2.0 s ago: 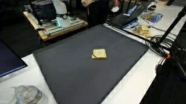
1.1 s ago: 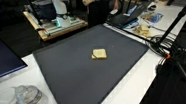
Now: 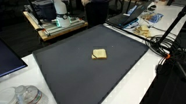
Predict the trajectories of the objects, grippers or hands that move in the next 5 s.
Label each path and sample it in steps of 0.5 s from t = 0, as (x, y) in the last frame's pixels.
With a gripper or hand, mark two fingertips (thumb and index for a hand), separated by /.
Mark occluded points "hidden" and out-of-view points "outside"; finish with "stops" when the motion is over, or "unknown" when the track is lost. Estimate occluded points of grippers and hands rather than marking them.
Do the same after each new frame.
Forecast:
white scraper with markers: hidden hidden hidden hidden hidden hidden hidden (120, 11) (117, 24) (117, 34) (118, 40)
human hand: outside (100, 0)/(99, 1) (103, 3)/(102, 4) (108, 10)/(108, 12) (112, 8)/(112, 10) (112, 8)/(112, 10) (106, 5)/(106, 7) (105, 5)/(106, 7) outside outside (110, 4)/(111, 6)
gripper: outside outside outside outside outside outside outside (116, 9)/(116, 9) (112, 25)/(112, 25) (115, 33)/(115, 33) (115, 39)/(116, 39)

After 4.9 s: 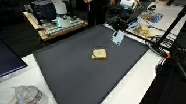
white scraper with markers: (117, 38) (119, 45) (116, 48) (113, 49) (111, 47) (109, 45) (105, 43) (107, 37) (108, 32) (116, 32) (119, 34)
gripper: (115, 36)/(115, 36) (118, 42)/(118, 42) (116, 45)/(116, 45) (111, 49)/(111, 49) (110, 47)/(110, 47) (107, 44)/(107, 44) (102, 42)/(103, 42) (103, 37)/(103, 37) (103, 32)/(103, 31) (110, 32)/(111, 31) (114, 34)/(115, 34)

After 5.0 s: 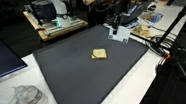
white scraper with markers: (119, 34) (115, 43) (105, 47) (101, 47) (101, 47) (101, 48) (101, 49) (100, 50) (101, 51) (101, 51) (102, 50)
gripper: (114, 34)/(115, 34) (110, 43)/(110, 43) (101, 48)/(101, 47) (98, 48)/(98, 48) (97, 48)/(97, 47) (98, 48)/(98, 48) (98, 51)/(98, 50) (97, 52)/(97, 52) (97, 53)/(97, 52) (98, 52)/(98, 52) (99, 51)/(99, 51)

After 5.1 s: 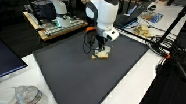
white scraper with markers: (103, 50) (103, 50) (104, 50) (104, 50) (104, 51) (105, 50) (105, 50) (105, 47) (105, 42) (106, 36) (109, 35)
gripper: (99, 51)/(99, 51) (100, 51)/(100, 51) (100, 51)/(100, 51) (100, 52)/(100, 51) (99, 52)/(99, 51) (99, 51)/(99, 51) (100, 52)/(100, 51) (101, 50)/(101, 50) (101, 46)/(101, 46) (102, 38)/(103, 38) (107, 35)/(107, 35)

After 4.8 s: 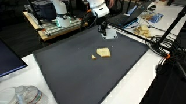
white scraper with markers: (109, 34) (110, 35) (111, 35) (112, 34) (114, 32) (117, 31) (118, 34) (121, 38) (124, 41) (123, 43) (120, 45)
human hand: (110, 5)/(110, 8) (110, 6)/(110, 8) (111, 5)/(111, 8) (111, 5)/(112, 8) outside outside outside outside (102, 0)/(101, 1) outside outside
gripper: (105, 36)/(105, 35) (106, 36)/(106, 36) (107, 35)/(108, 35) (107, 35)/(108, 35) (110, 31)/(110, 30) (113, 30)/(114, 30) (115, 33)/(115, 33) (117, 37)/(117, 37) (123, 40)/(123, 40) (123, 44)/(123, 44) (115, 44)/(115, 44)

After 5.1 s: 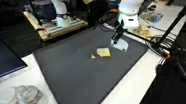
white scraper with markers: (119, 45) (118, 46) (112, 49) (106, 44) (102, 38) (103, 29) (105, 22) (107, 25) (110, 32) (111, 39) (109, 43)
gripper: (114, 44)/(115, 43) (113, 44)/(113, 44) (107, 48)/(108, 48) (104, 46)/(104, 46) (100, 38)/(100, 38) (100, 30)/(100, 30) (101, 23)/(101, 23) (104, 23)/(105, 23) (106, 31)/(106, 31) (107, 39)/(107, 39) (105, 44)/(105, 44)

